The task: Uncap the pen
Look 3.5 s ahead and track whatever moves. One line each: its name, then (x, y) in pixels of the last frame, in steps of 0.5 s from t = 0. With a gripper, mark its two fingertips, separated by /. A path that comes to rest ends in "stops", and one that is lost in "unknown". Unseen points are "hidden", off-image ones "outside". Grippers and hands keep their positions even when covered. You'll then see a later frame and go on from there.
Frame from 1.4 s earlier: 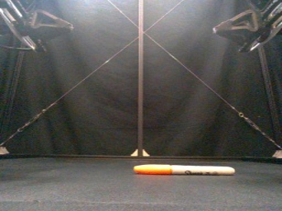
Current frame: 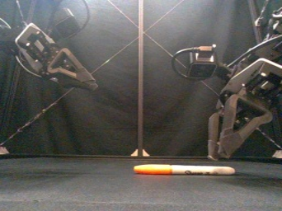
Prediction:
white marker with orange cap: (184, 170) (184, 170) (180, 161) (155, 120) (139, 94) (138, 90) (136, 86) (136, 84)
robot's left gripper: (88, 81)/(80, 72) (89, 83)/(79, 71) (99, 78)/(92, 65) (112, 82)/(108, 69) (112, 84)/(110, 71) (112, 86)/(110, 73) (110, 89)/(109, 76) (111, 87)/(110, 74)
robot's right gripper: (214, 130)/(201, 139) (214, 150)/(203, 155) (197, 140)/(193, 143) (163, 100)/(161, 103) (160, 86)/(158, 89) (159, 82)/(157, 85) (158, 77)/(156, 81) (158, 78)/(156, 81)

